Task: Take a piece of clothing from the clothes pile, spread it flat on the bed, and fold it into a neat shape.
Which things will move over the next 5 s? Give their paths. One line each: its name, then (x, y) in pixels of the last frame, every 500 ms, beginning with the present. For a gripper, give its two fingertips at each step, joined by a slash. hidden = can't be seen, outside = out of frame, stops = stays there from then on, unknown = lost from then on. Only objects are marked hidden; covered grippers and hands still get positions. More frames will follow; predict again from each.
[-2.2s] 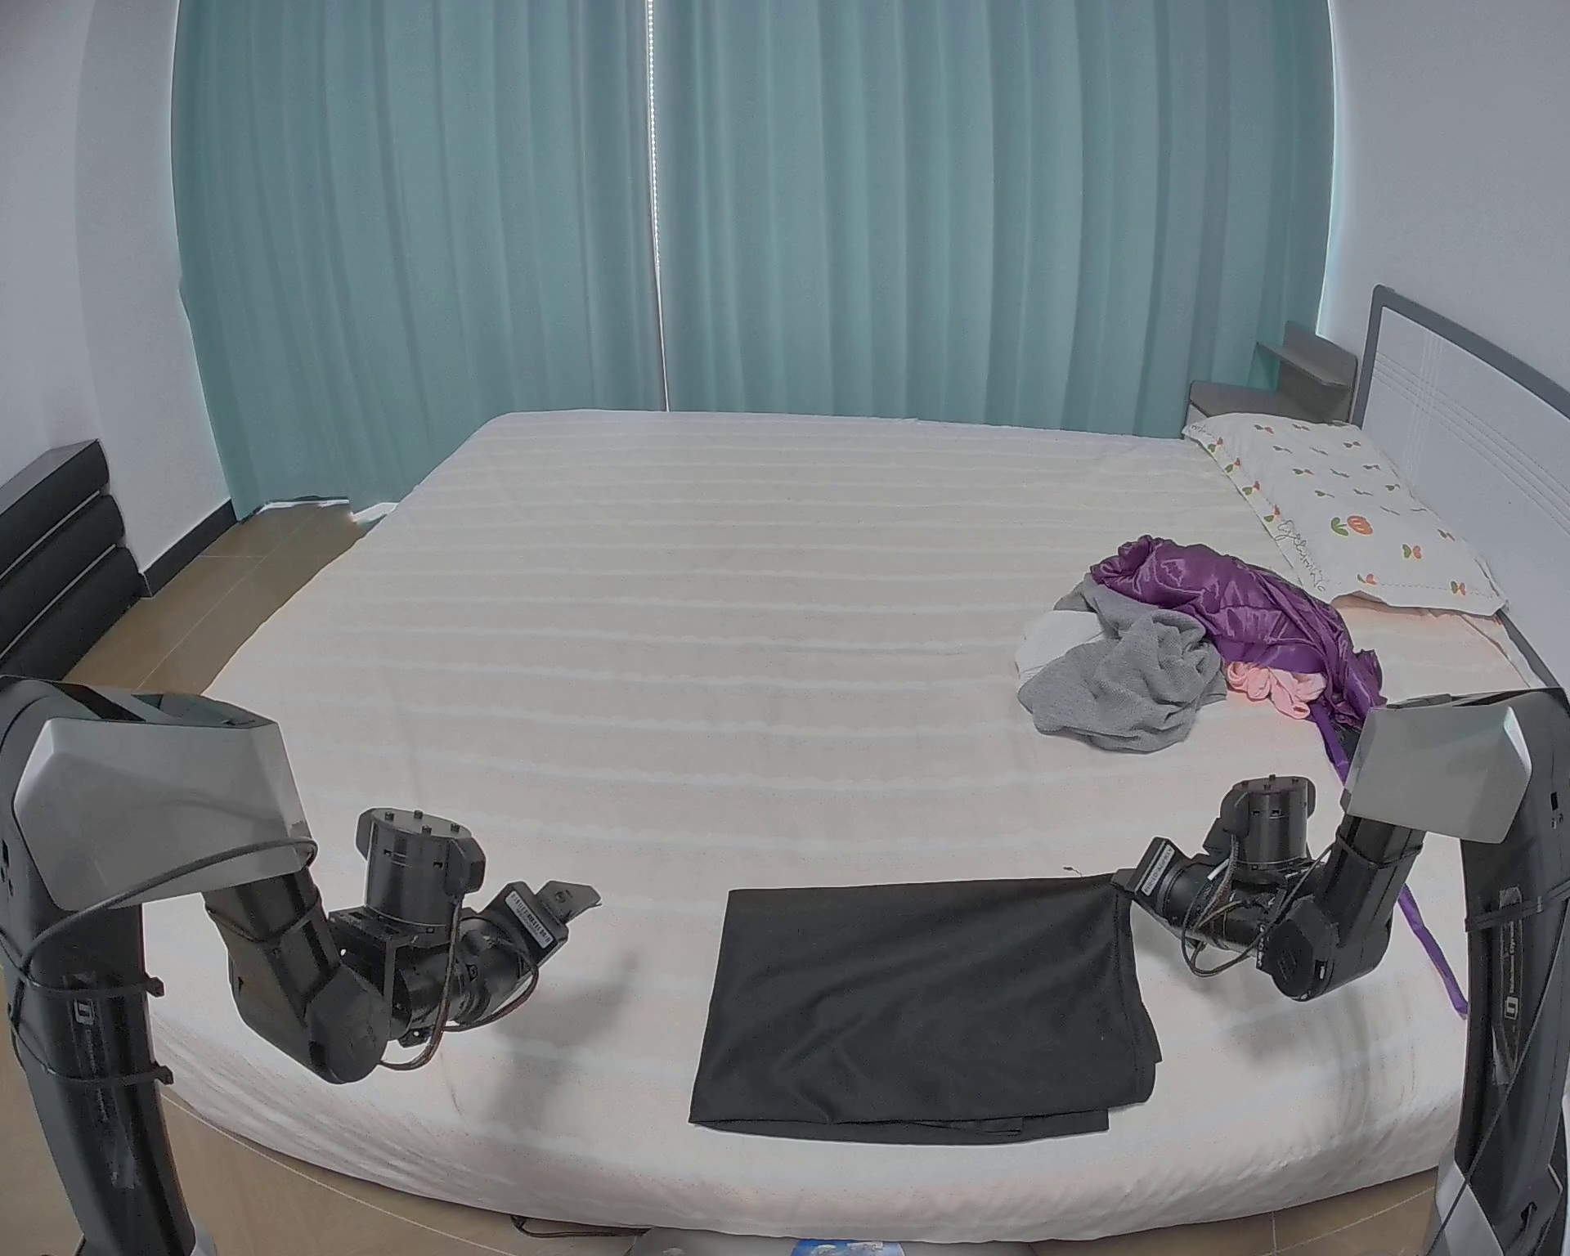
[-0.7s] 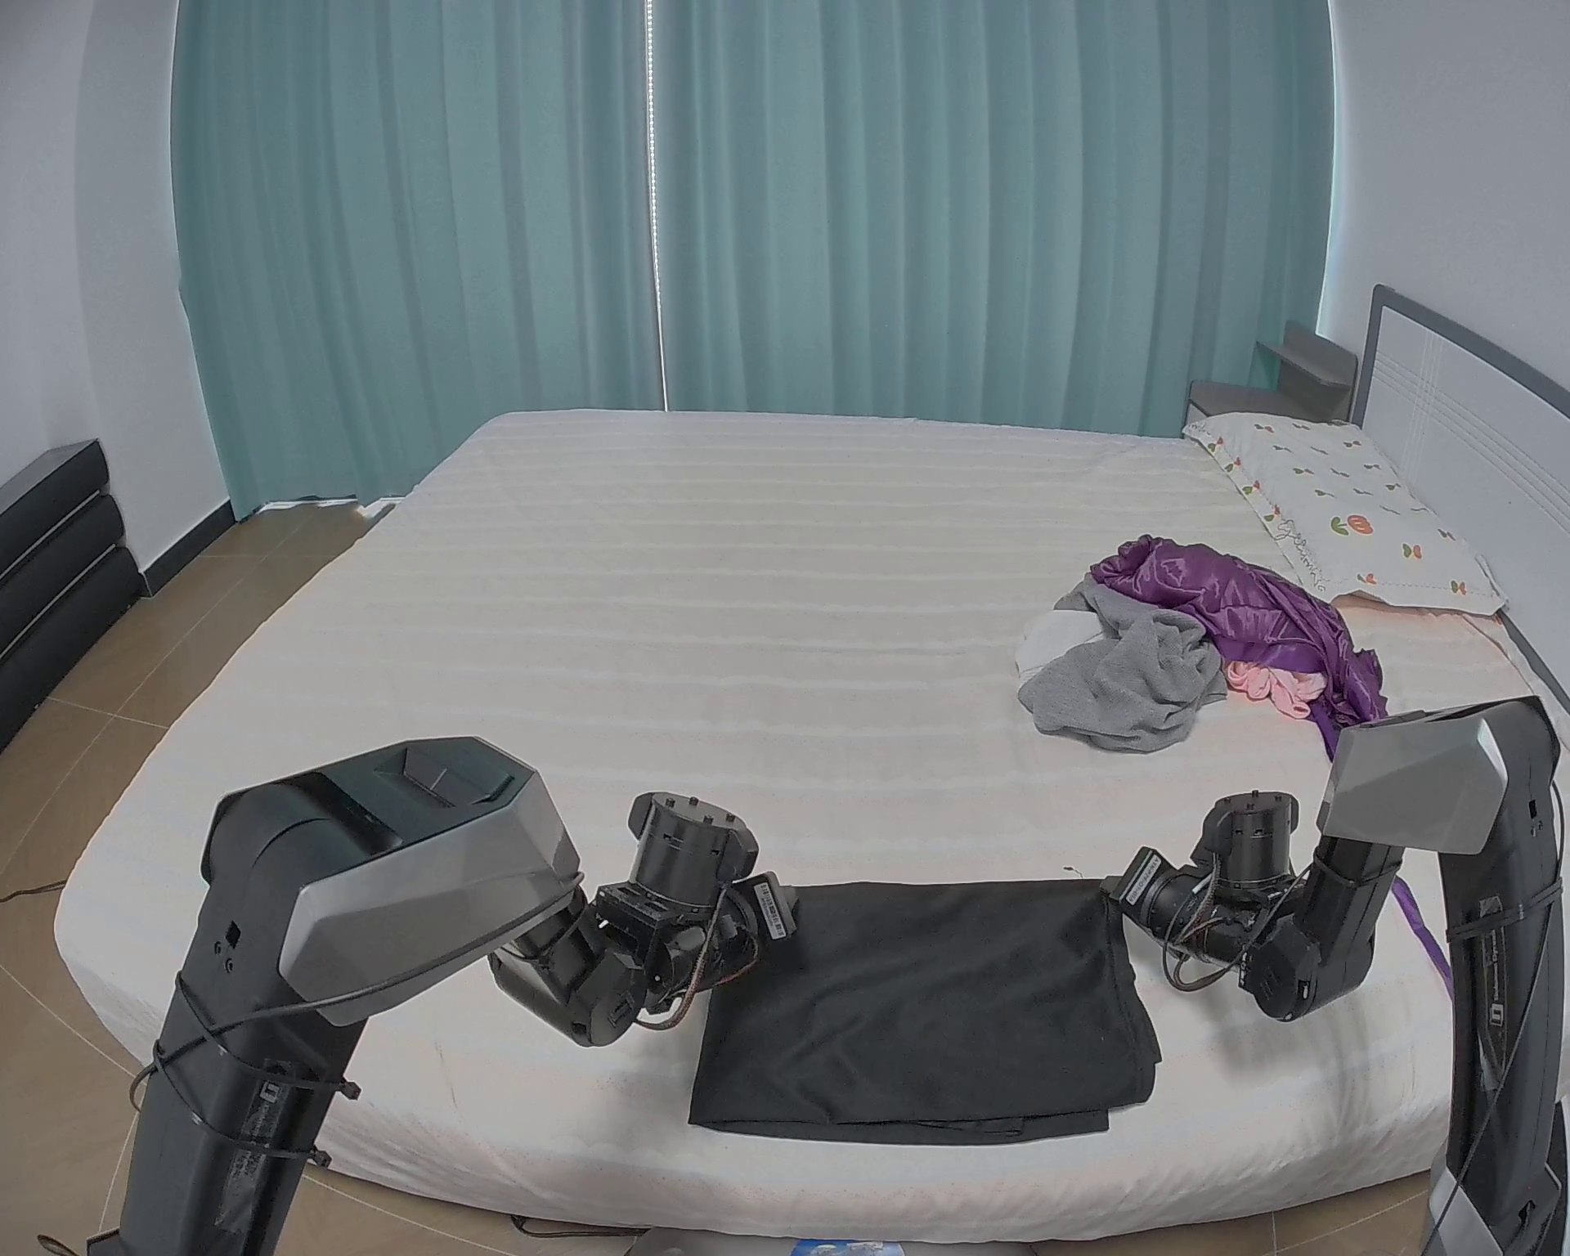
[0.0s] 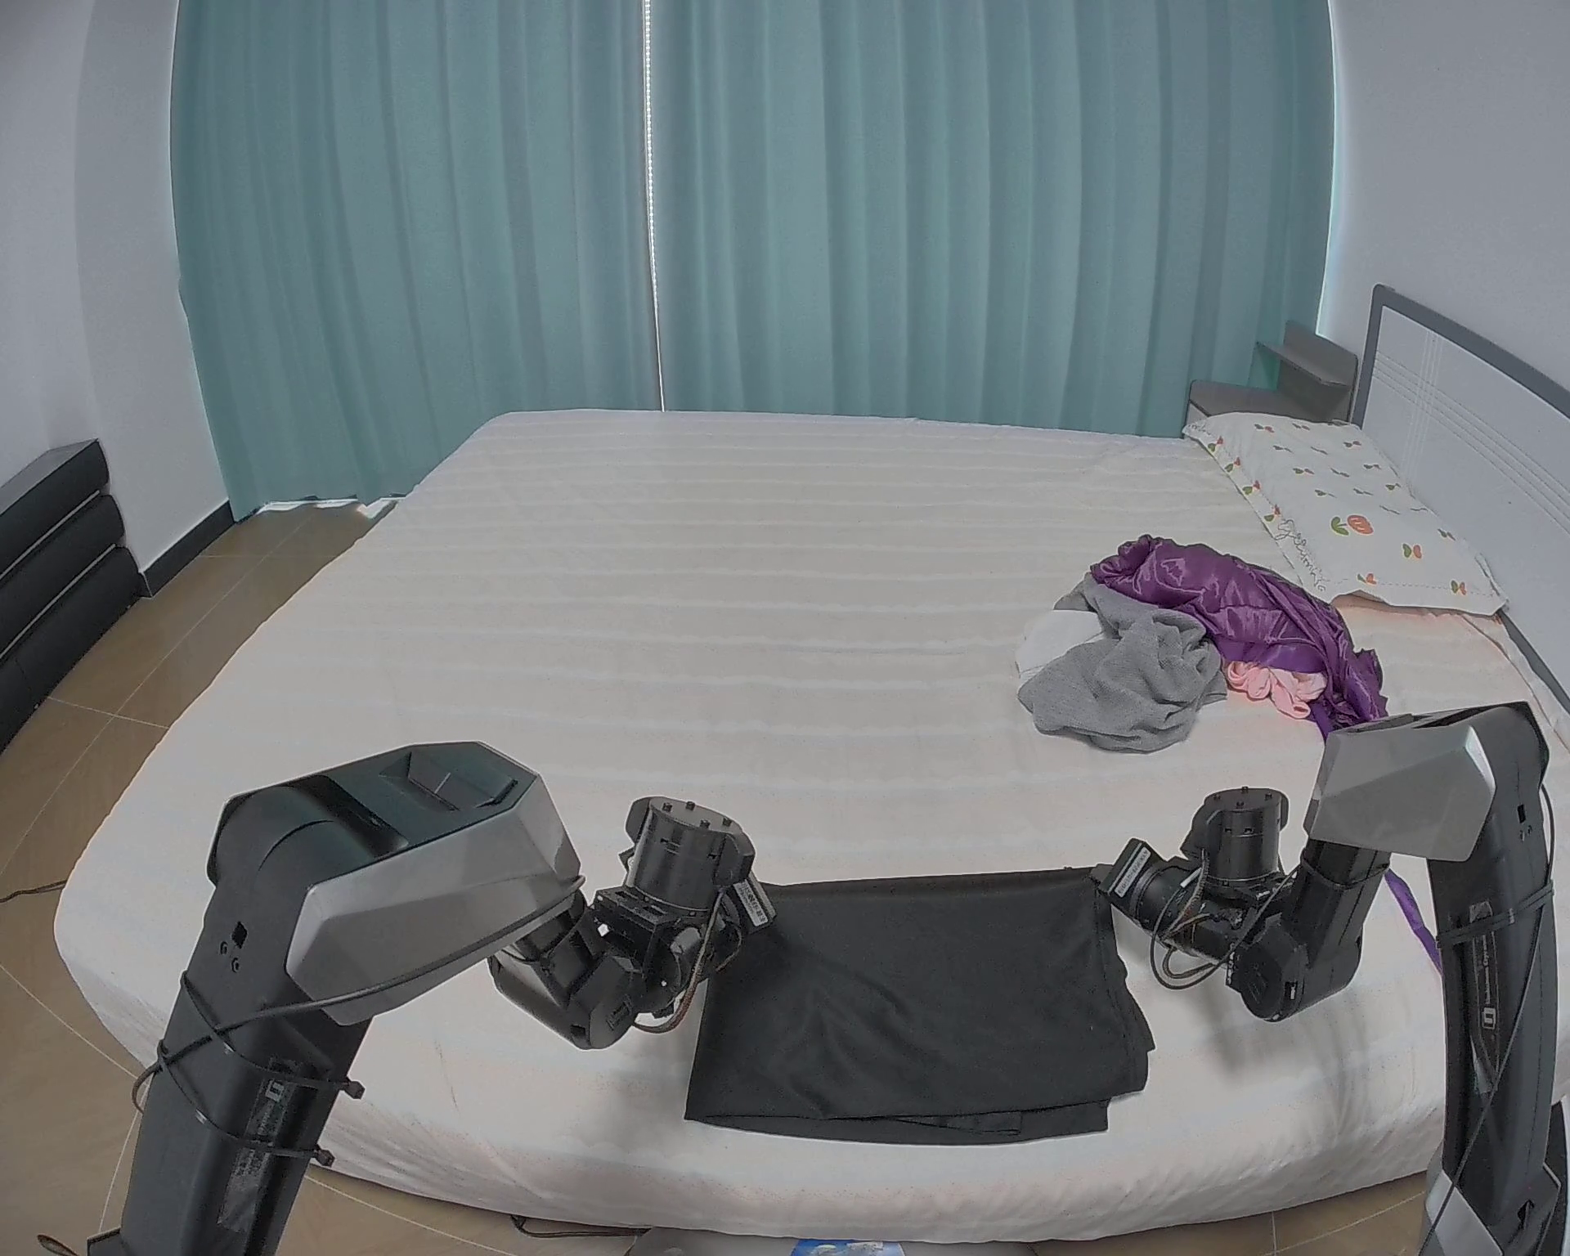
folded black garment: (915, 1006) (915, 1006) (915, 1006) (911, 985) (910, 973) (910, 962) (910, 952) (910, 954) (910, 961) (912, 982) (913, 986)
robot's left gripper: (716, 890)/(722, 887) (671, 910)/(762, 859) (589, 934)/(672, 863) (581, 960)/(655, 880) stops
robot's right gripper: (1101, 871)/(1104, 874) (1076, 844)/(1131, 893) (1103, 900)/(1160, 959) (1096, 957)/(1154, 1015) (1081, 972)/(1142, 1026) (1104, 993)/(1129, 1013) (1135, 1010)/(1138, 1012) (1120, 998)/(1163, 1027) (1107, 902)/(1167, 954) (1074, 843)/(1135, 897) (1081, 833)/(1105, 855)

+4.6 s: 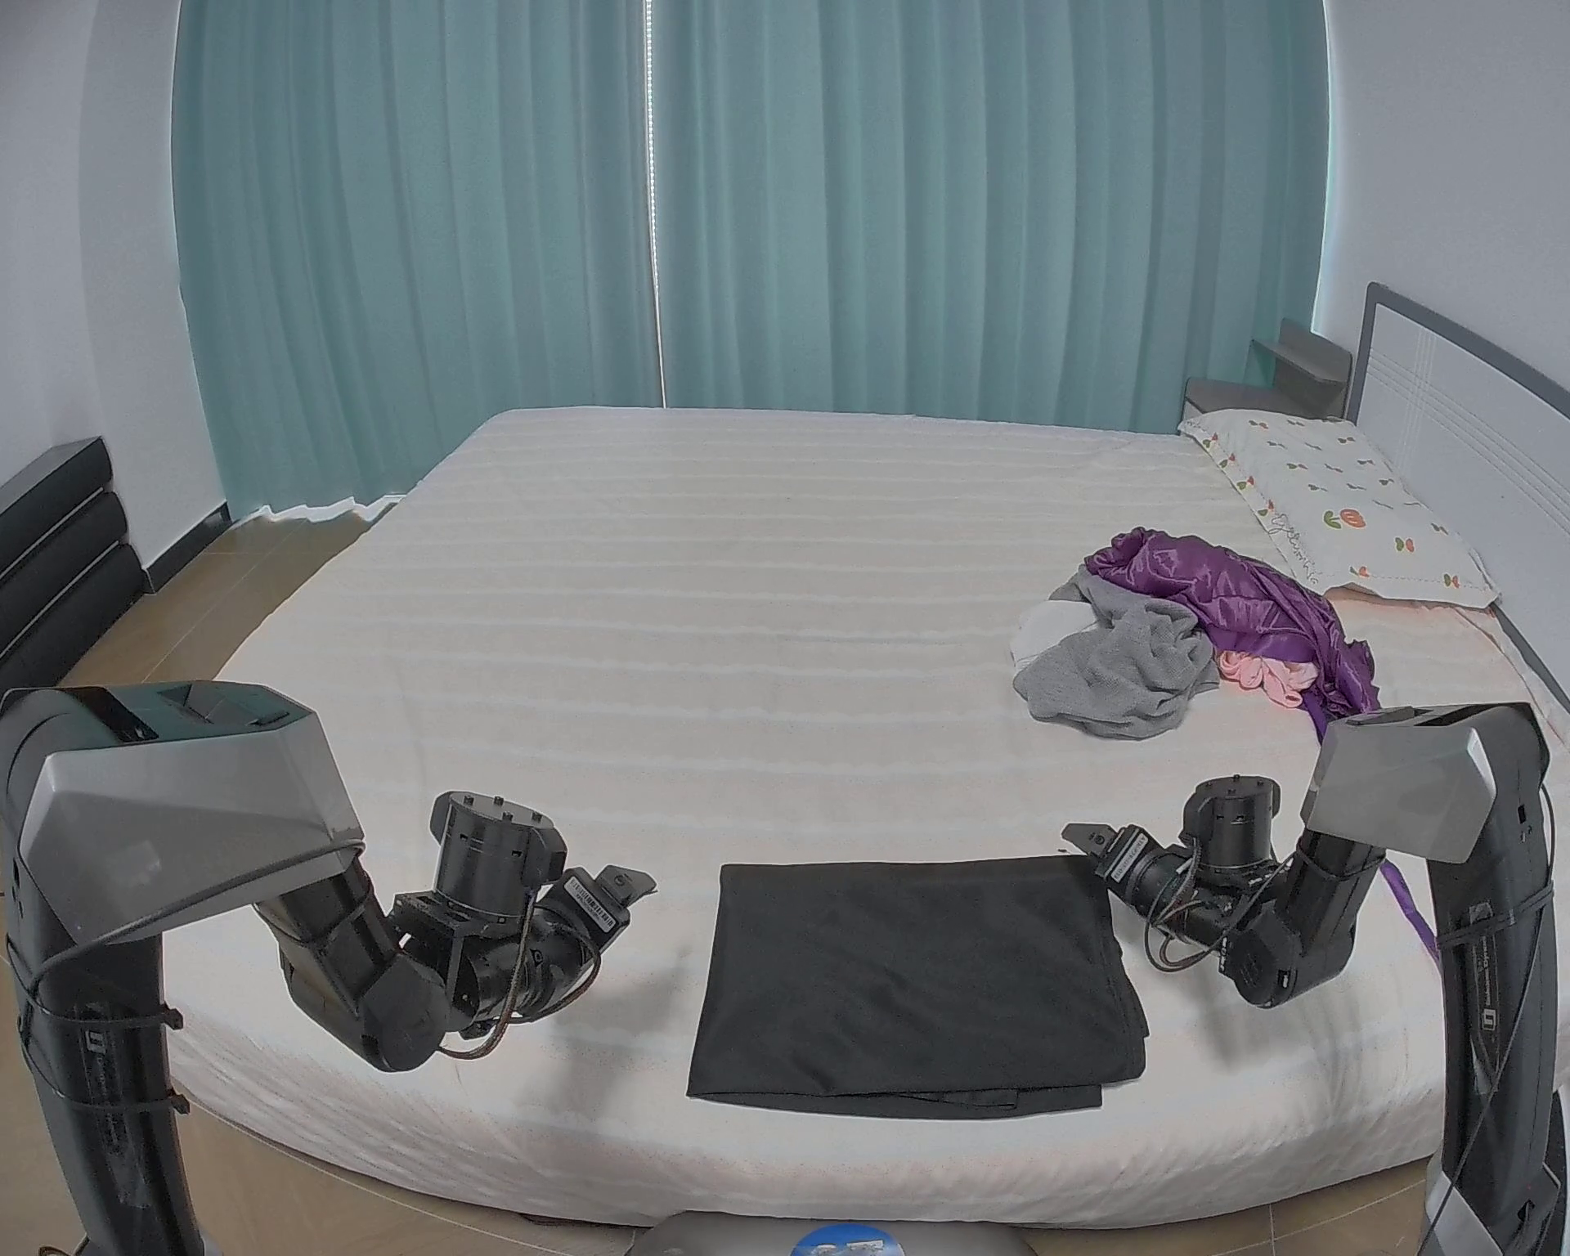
folded black garment: (913, 986) (913, 986) (913, 986) (913, 986) (907, 988) (869, 994) (826, 1001) stops
robot's left gripper: (573, 962)/(647, 882) (574, 962)/(648, 882) (575, 963)/(649, 884) (577, 966)/(651, 886) (577, 968)/(652, 889) (587, 971)/(664, 892) (590, 953)/(678, 893) (589, 975)/(683, 929) (606, 972)/(668, 947) (628, 961)/(634, 959) (623, 963)/(629, 961)
robot's right gripper: (1069, 833)/(1129, 887) (1092, 838)/(1100, 845) (1102, 837)/(1105, 840) (1092, 798)/(1143, 865) (1178, 840)/(1210, 923) (1189, 856)/(1218, 941) (1182, 859)/(1213, 941) (1179, 871)/(1212, 953) stops

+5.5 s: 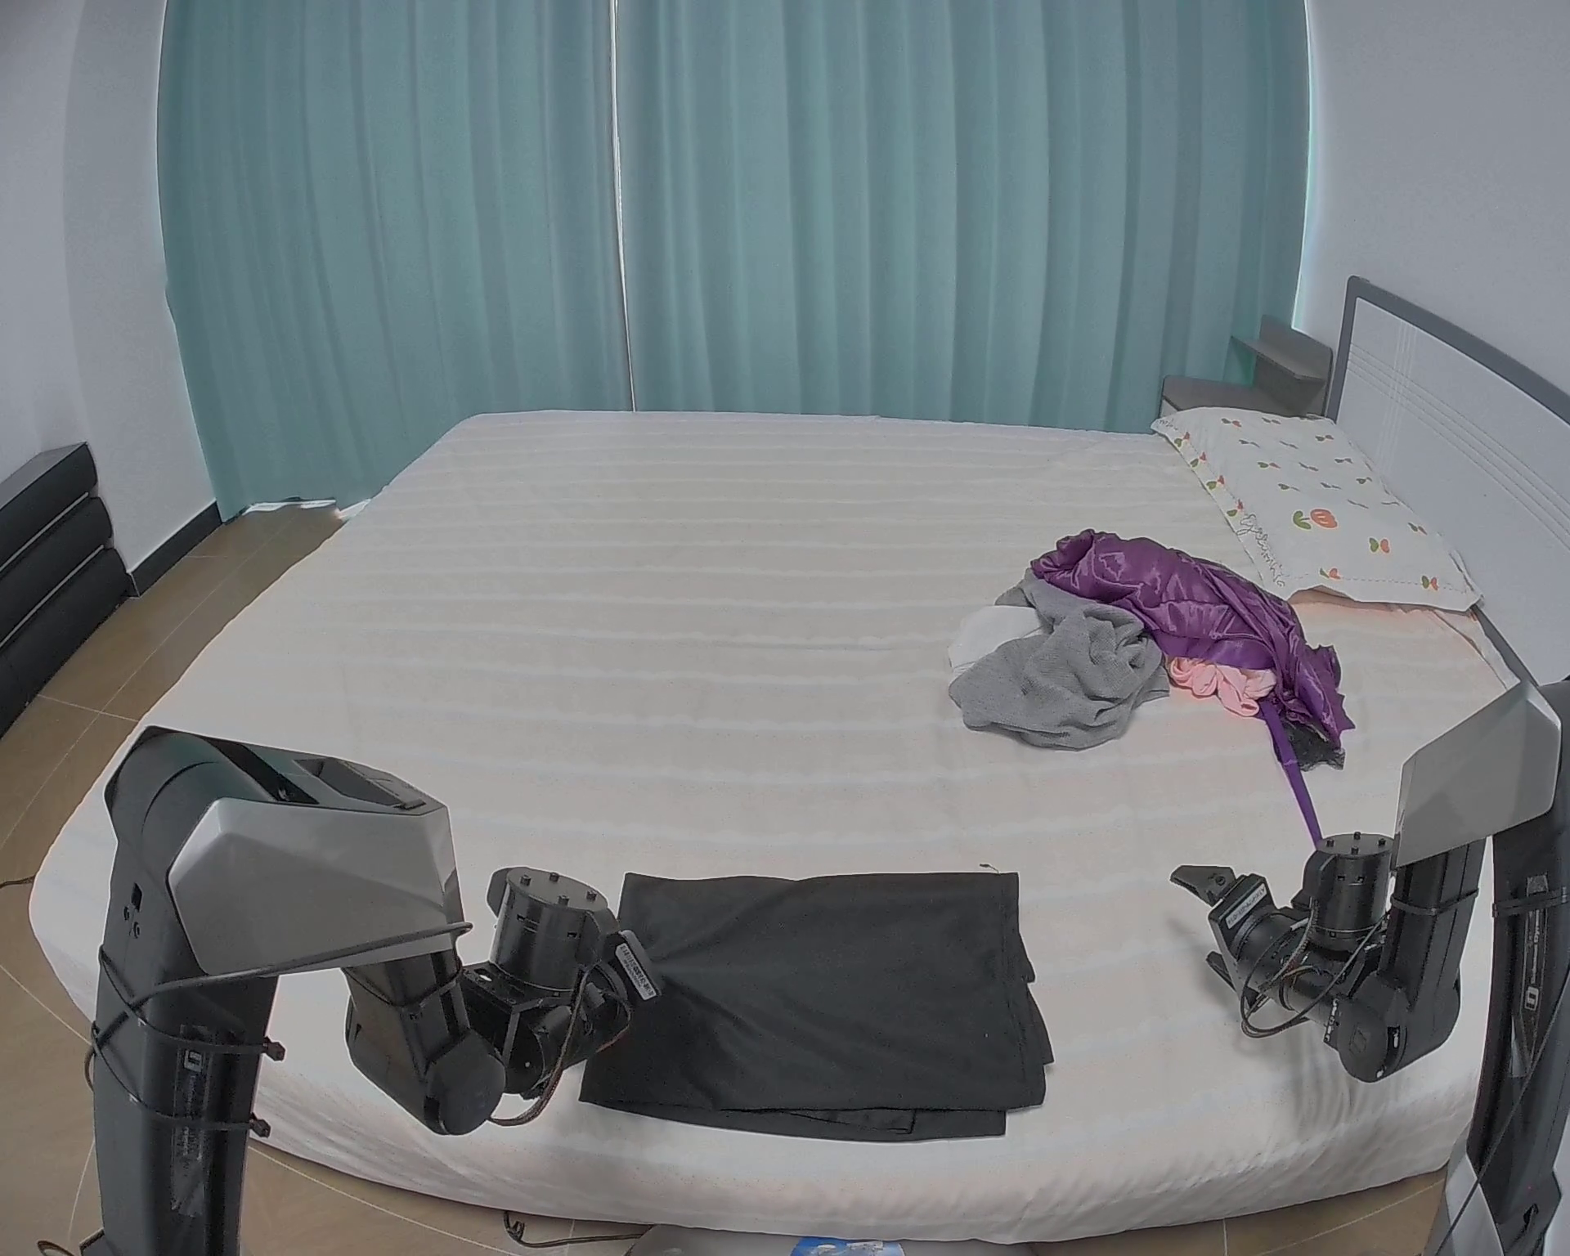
robot's left gripper: (621, 960)/(627, 957) (609, 961)/(615, 958) (595, 954)/(601, 951) (592, 949)/(598, 946) (595, 946)/(601, 943) (596, 954)/(606, 948) (557, 977)/(645, 920) (546, 966)/(630, 905) (490, 905)/(567, 830) (375, 786)/(469, 717) (234, 699)/(351, 647)
robot's right gripper: (1177, 877)/(1211, 957) (1175, 882)/(1211, 960) (1175, 884)/(1211, 962) (1173, 885)/(1209, 962) (1174, 884)/(1210, 962) (1174, 884)/(1210, 962) (1174, 885)/(1211, 962) (1176, 883)/(1213, 960) (1229, 835)/(1261, 919) (1332, 731)/(1374, 799) (1425, 702)/(1471, 738)

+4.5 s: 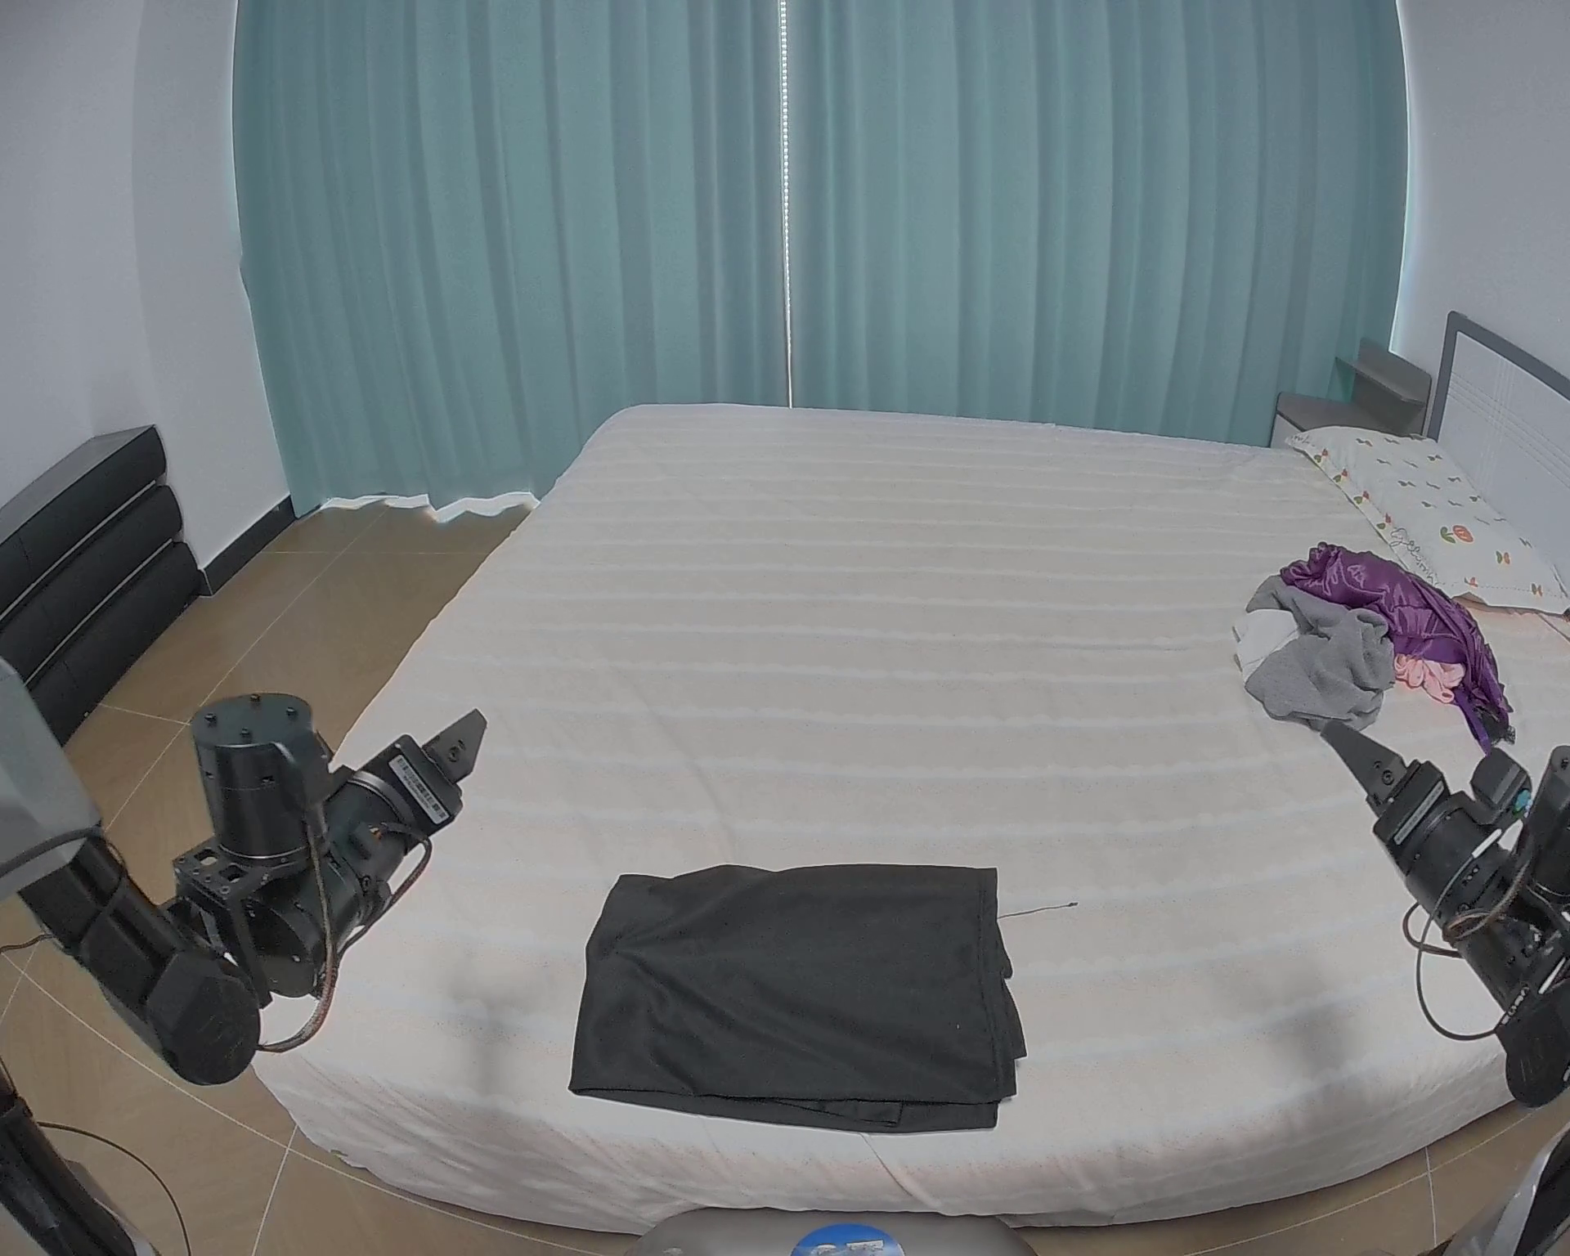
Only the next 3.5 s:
robot's left gripper: (375, 786)/(469, 717) (234, 699)/(351, 647) (101, 714)/(220, 668) outside outside outside/(41, 968) (72, 1031)/(185, 1104) (85, 1036)/(197, 1119)
robot's right gripper: (1332, 731)/(1374, 799) (1425, 702)/(1471, 738) (1436, 960)/(1490, 934) (1491, 1045)/(1552, 972) outside (1500, 1029)/outside (1498, 1032)/outside (1475, 1054)/(1558, 998)

